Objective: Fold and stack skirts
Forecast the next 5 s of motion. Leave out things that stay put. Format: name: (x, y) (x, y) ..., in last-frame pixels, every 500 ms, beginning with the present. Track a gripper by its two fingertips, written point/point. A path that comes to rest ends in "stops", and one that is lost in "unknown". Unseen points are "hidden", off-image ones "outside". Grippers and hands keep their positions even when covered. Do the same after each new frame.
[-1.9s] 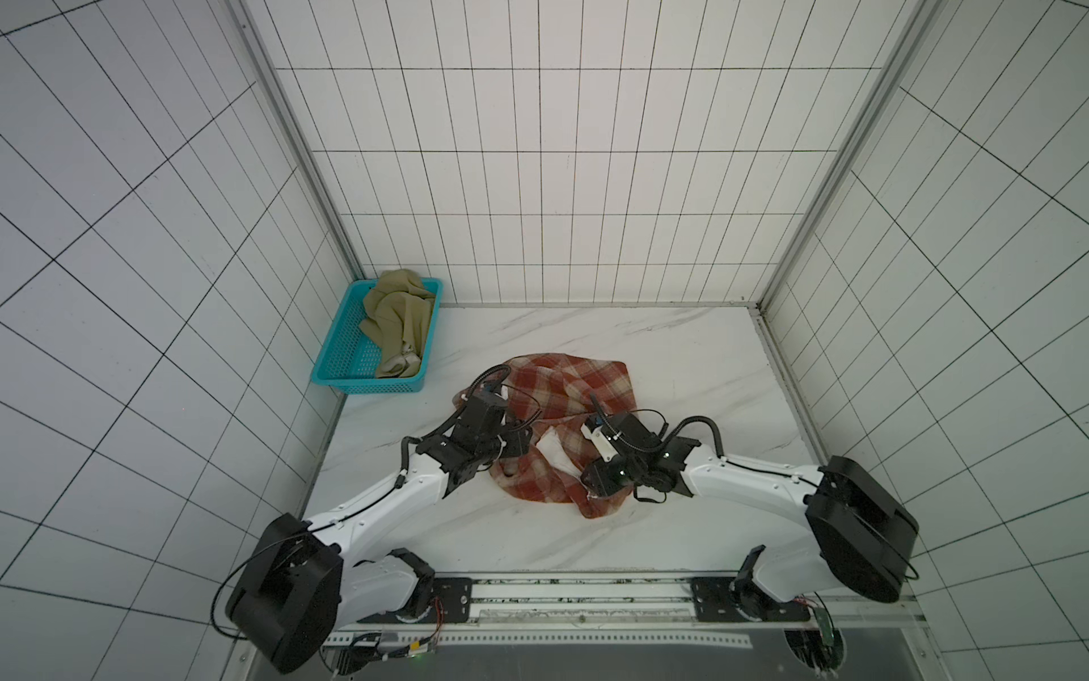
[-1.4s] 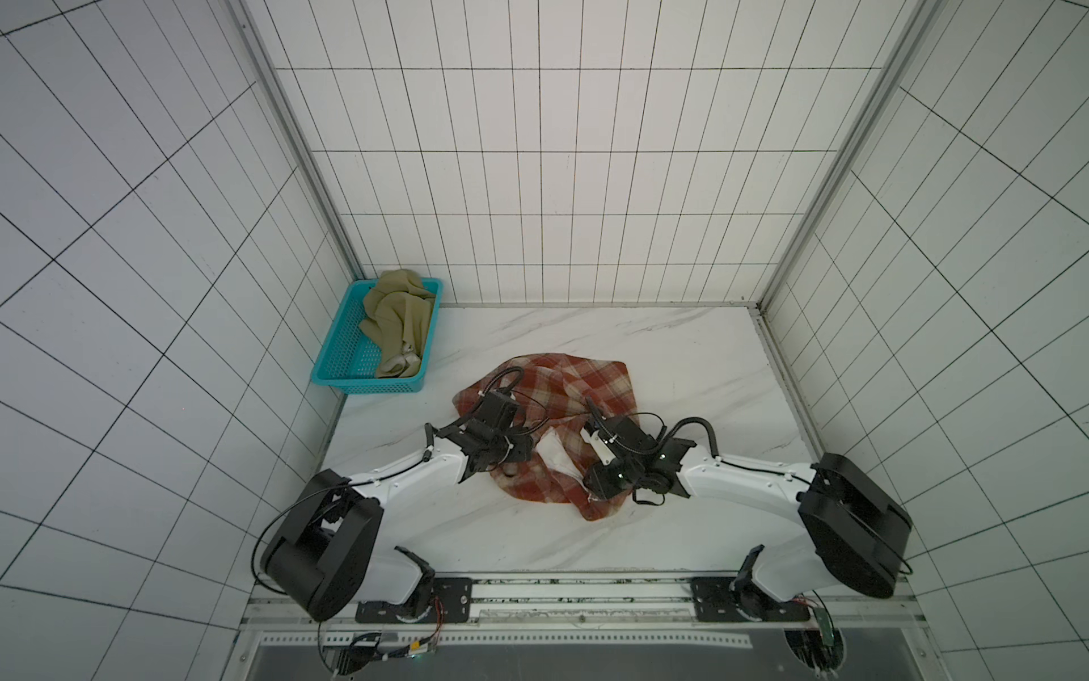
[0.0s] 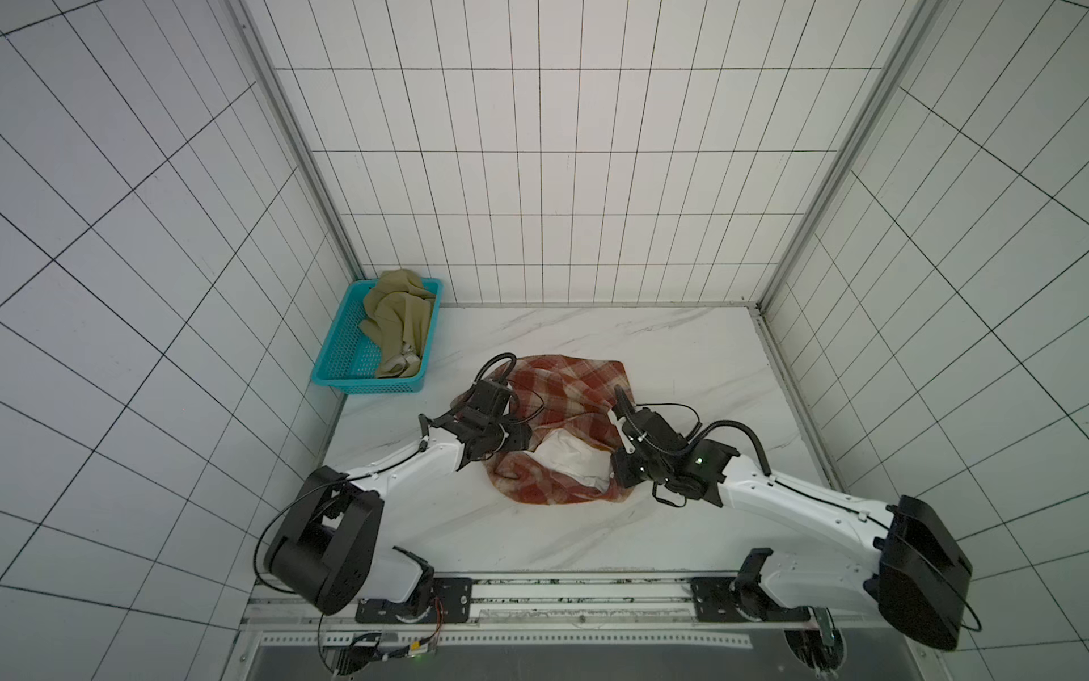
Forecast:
red plaid skirt: (551, 422) (551, 422) (551, 418) (550, 394) (562, 355) (574, 315) (580, 338) (584, 402) stops
robot's left gripper: (507, 435)/(531, 433) (519, 441)/(542, 441) (529, 436)/(530, 436) (512, 324)/(513, 323) (504, 291)/(505, 291) (512, 237)/(512, 237) (516, 274)/(516, 274) (525, 411)/(525, 411) (504, 403)/(519, 401) (533, 424)/(554, 426) (547, 446)/(569, 453)
robot's right gripper: (614, 458)/(616, 457) (612, 458)/(614, 457) (618, 445)/(620, 445) (632, 343)/(634, 343) (654, 314)/(656, 313) (651, 262)/(652, 262) (664, 293)/(666, 292) (648, 414)/(650, 414) (660, 402)/(662, 402) stops

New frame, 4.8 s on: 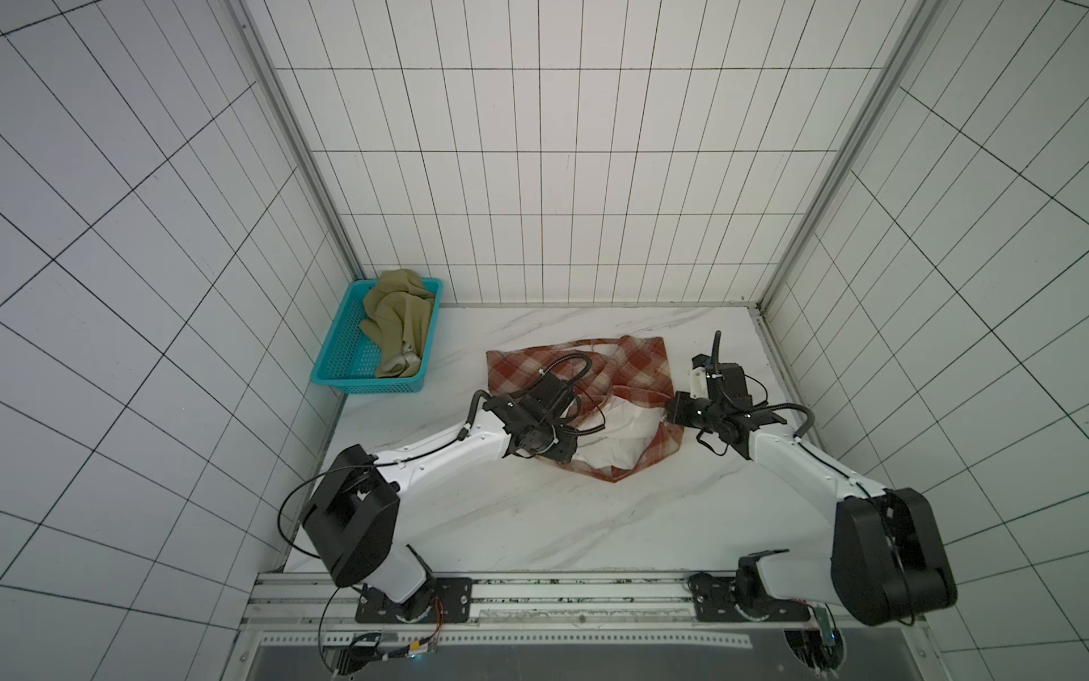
red plaid skirt: (589, 398) (588, 396) (587, 394) (594, 354) (567, 381) (561, 365) (561, 339) (567, 407) (577, 429) stops
robot's left gripper: (552, 442)/(575, 449) (542, 453)/(553, 457) (536, 448)/(537, 448) (497, 301)/(498, 301) (481, 289)/(482, 290) (494, 241)/(495, 241) (494, 355)/(494, 355) (481, 434)/(497, 431) (477, 421)/(496, 416) (510, 404)/(525, 398) (510, 395)/(525, 389)
robot's right gripper: (667, 404)/(669, 404) (667, 399)/(668, 399) (669, 399)/(670, 399) (689, 321)/(691, 321) (700, 310)/(702, 310) (682, 249)/(683, 249) (666, 355)/(667, 355) (665, 410)/(676, 412) (668, 407)/(685, 410) (655, 420)/(667, 424) (655, 420)/(660, 422)

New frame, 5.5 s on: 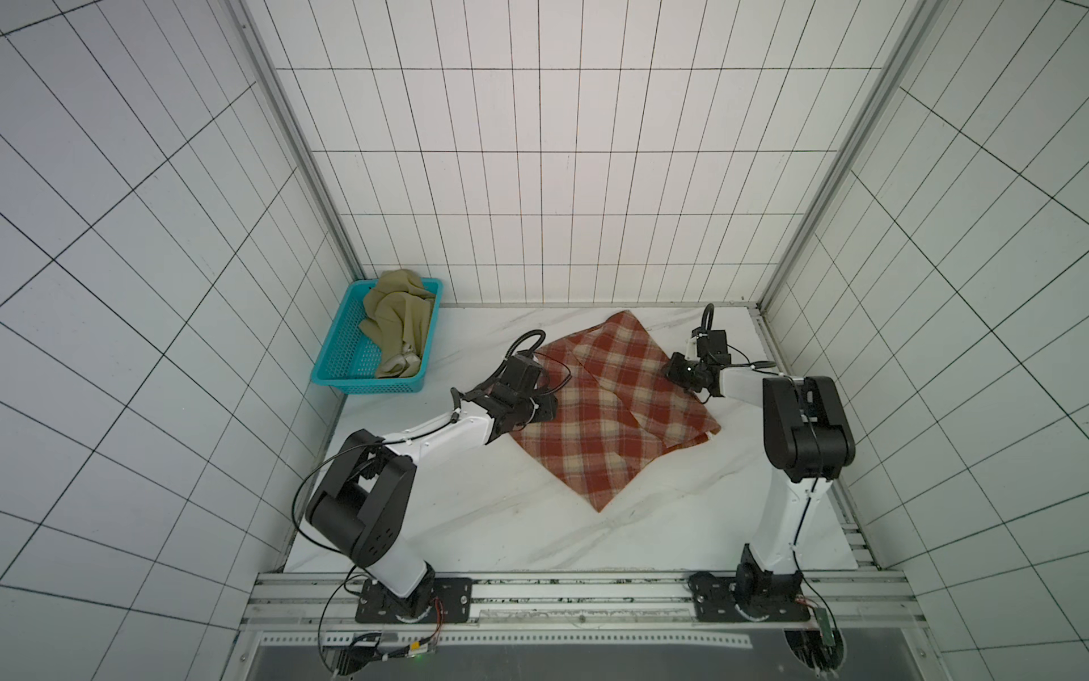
red plaid skirt: (601, 409) (601, 409) (600, 408) (588, 407) (578, 409) stops
robot's left gripper: (540, 405)/(556, 403) (538, 417)/(555, 415) (540, 439)/(555, 437) (560, 464)/(575, 463) (536, 417)/(550, 411) (515, 363)/(528, 355) (563, 370)/(576, 364) (557, 358)/(567, 352) (537, 343)/(545, 335) (529, 324)/(538, 317) (514, 411)/(526, 403)
robot's right gripper: (664, 368)/(670, 371) (668, 365)/(679, 369) (665, 415)/(676, 420) (652, 403)/(661, 407) (646, 375)/(657, 378) (635, 391)/(645, 393) (636, 406)/(644, 408) (638, 410)/(644, 412) (639, 414)/(644, 415) (643, 392)/(653, 394) (632, 437)/(641, 439)

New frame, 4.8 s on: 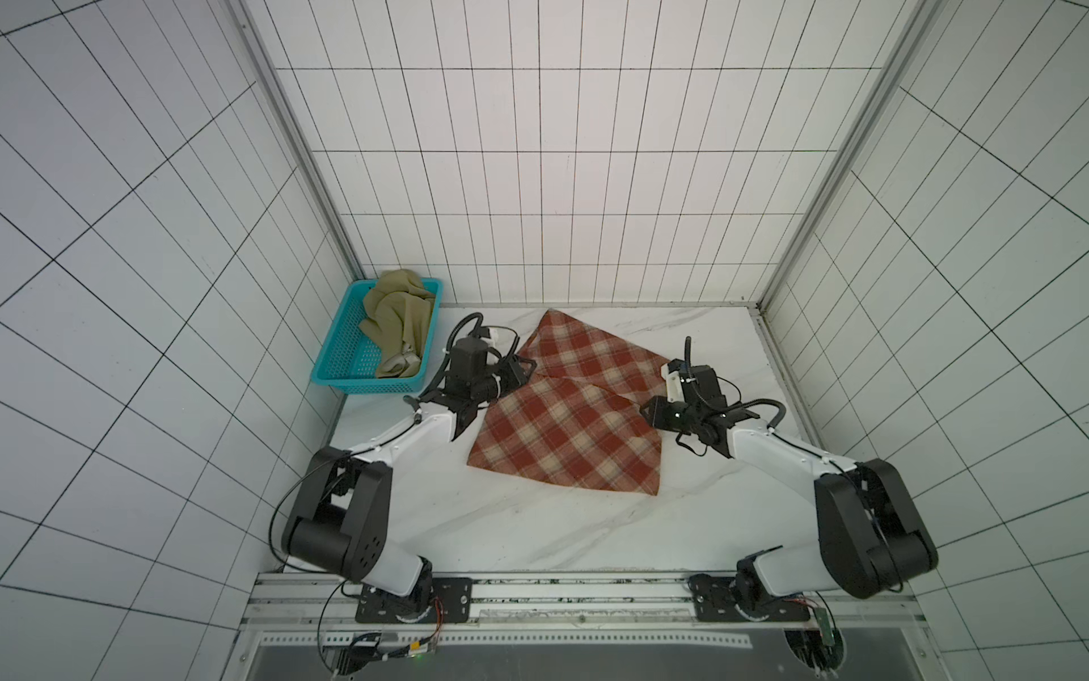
robot's left gripper: (525, 369)/(535, 363) (503, 432)/(517, 423) (485, 470)/(502, 458) (473, 476)/(489, 461) (473, 472)/(485, 459) (477, 463)/(481, 459) (471, 449)/(471, 448) (467, 442)/(468, 441) (462, 424)/(462, 423) stops
robot's right gripper: (640, 409)/(649, 411) (629, 454)/(638, 455) (631, 446)/(642, 446) (626, 450)/(638, 450) (623, 447)/(635, 447) (623, 446)/(635, 445) (628, 454)/(642, 453) (613, 494)/(625, 490) (600, 499)/(619, 488) stops

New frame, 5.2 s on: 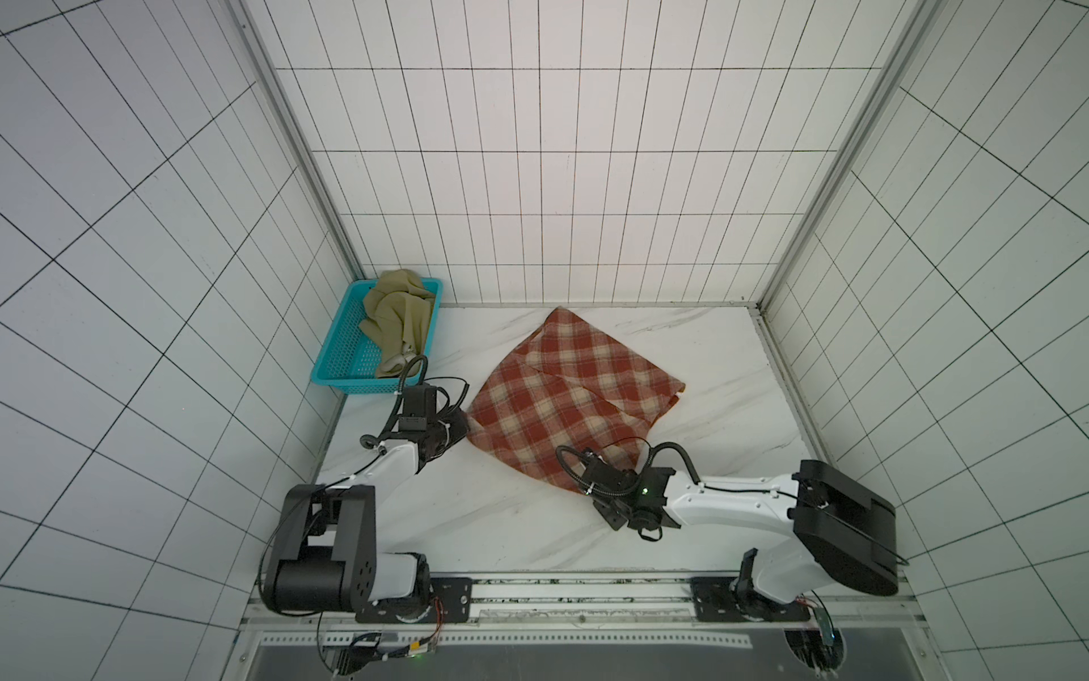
red plaid skirt: (570, 403) (570, 403) (571, 402) (571, 403) (559, 411) (543, 423) (526, 438) (521, 441) (533, 439) stops
robot's left gripper: (465, 424)/(465, 424) (465, 423)/(466, 423) (466, 418)/(466, 418) (455, 385)/(455, 385) (440, 383)/(440, 383) (412, 396)/(413, 396) (394, 397)/(395, 397) (443, 363)/(444, 363) (489, 345)/(490, 344) (493, 349)/(494, 349) (473, 349)/(473, 349)
robot's right gripper: (605, 501)/(621, 486) (603, 502)/(618, 486) (604, 500)/(606, 499) (588, 494)/(590, 493) (582, 502)/(584, 501) (565, 526)/(566, 524) (545, 549)/(545, 546) (570, 501)/(571, 499) (596, 478)/(597, 477) (608, 481)/(609, 481) (605, 468)/(607, 468)

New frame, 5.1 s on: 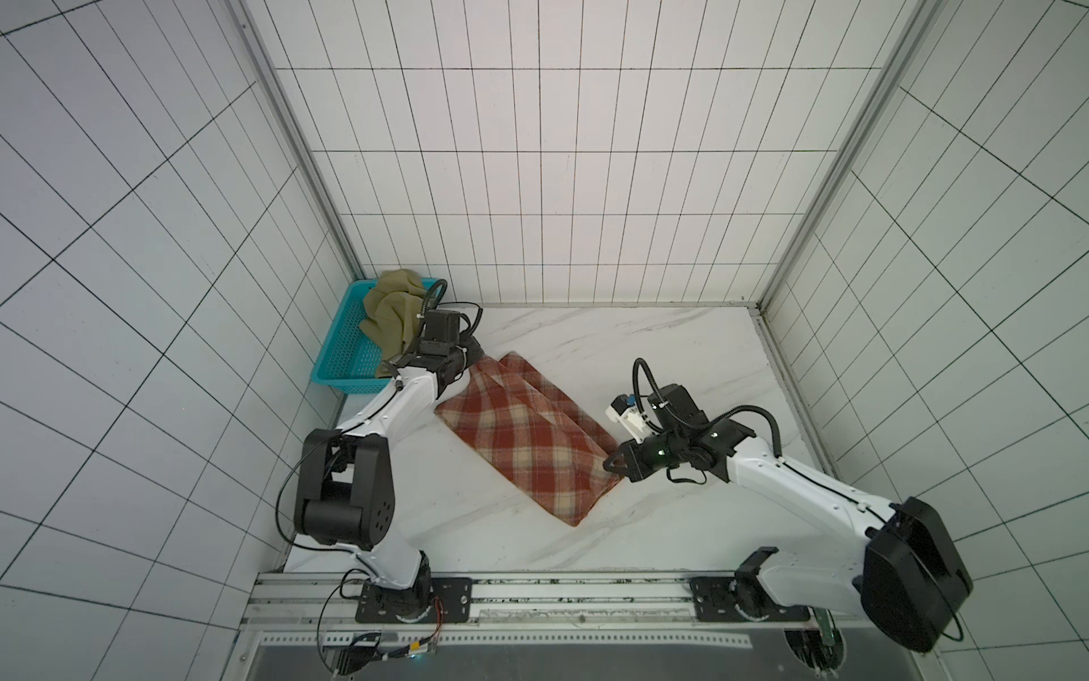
robot's left gripper: (469, 349)/(469, 348) (443, 352)/(443, 351) (448, 359)/(449, 358) (465, 351)/(465, 351) (472, 348)/(472, 348) (481, 343)/(481, 343) (486, 344)/(487, 344) (484, 344)/(498, 335) (507, 349)/(517, 342) (516, 373)/(525, 367) (519, 378)/(528, 372)
robot's right gripper: (605, 467)/(606, 466) (593, 476)/(594, 475) (593, 475)/(594, 474) (600, 460)/(601, 460) (601, 454)/(603, 454) (604, 448)/(605, 448) (604, 441)/(606, 441) (606, 436)/(616, 436) (602, 427)/(618, 426) (600, 431)/(613, 430) (608, 426)/(609, 426)

